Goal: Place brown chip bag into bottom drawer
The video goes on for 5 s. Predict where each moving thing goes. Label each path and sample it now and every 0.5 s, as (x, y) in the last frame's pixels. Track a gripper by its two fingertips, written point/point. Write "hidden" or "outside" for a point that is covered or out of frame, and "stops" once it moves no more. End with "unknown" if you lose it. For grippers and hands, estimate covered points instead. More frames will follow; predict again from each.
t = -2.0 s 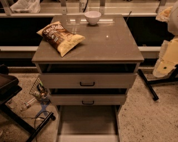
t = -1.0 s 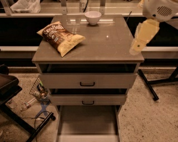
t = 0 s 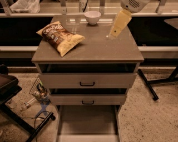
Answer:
brown chip bag: (60, 38) (60, 38) (60, 38) (60, 38) (60, 38) (60, 38) (60, 38) (60, 38) (60, 37) (60, 35) (63, 33)
robot gripper: (111, 38)/(110, 34) (104, 36)/(104, 32) (87, 28)/(87, 24) (75, 24)/(75, 21) (65, 27)/(66, 24) (55, 36)/(56, 32) (52, 40)/(53, 35) (53, 45)/(55, 39) (53, 45)/(56, 40) (56, 42)/(58, 39) (60, 36)/(62, 33)

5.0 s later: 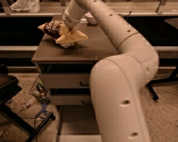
brown chip bag: (63, 33) (75, 21) (91, 34) (106, 59) (115, 79) (113, 80) (111, 95) (113, 117) (105, 123) (102, 126) (98, 128)
robot gripper: (60, 36)/(62, 33) (72, 23)/(76, 21) (88, 37)/(92, 33) (103, 62)/(107, 57) (114, 83)/(117, 77) (112, 85)/(115, 79) (111, 99)/(114, 92) (114, 121)/(117, 114) (106, 126)/(108, 120) (102, 128)/(105, 122) (99, 130)/(101, 124)

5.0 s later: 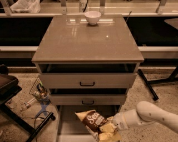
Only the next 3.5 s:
brown chip bag: (98, 128) (90, 125) (87, 123) (86, 122) (85, 123) (86, 126) (86, 128) (86, 128)
robot gripper: (99, 130)/(101, 124) (90, 127)/(92, 122) (86, 125)/(89, 120) (85, 124)/(88, 120) (85, 125)/(87, 121) (83, 127)/(86, 120) (82, 130)/(86, 119) (82, 130)/(86, 119)

